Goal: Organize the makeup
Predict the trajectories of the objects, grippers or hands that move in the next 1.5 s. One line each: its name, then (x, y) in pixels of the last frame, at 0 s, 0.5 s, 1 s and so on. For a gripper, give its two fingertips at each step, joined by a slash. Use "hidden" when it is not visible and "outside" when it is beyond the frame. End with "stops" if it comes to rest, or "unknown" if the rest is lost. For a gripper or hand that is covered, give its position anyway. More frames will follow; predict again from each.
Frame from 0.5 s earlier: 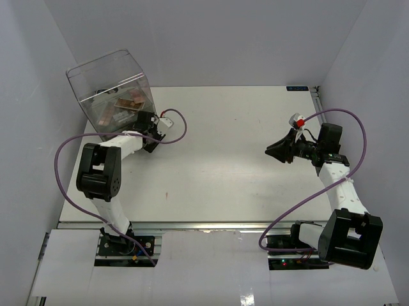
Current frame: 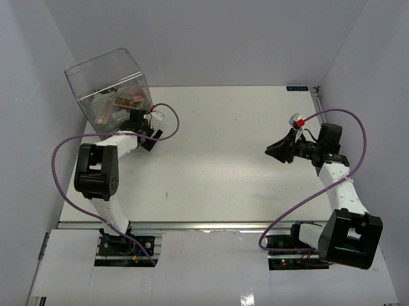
robot's left gripper: (131, 133)/(147, 144) (144, 128)/(161, 138) (158, 136)/(173, 149) (151, 139)/(168, 152)
robot's right gripper: (265, 151)/(267, 148) (265, 151)/(267, 148) (271, 150)/(284, 141) (283, 142)/(301, 137)

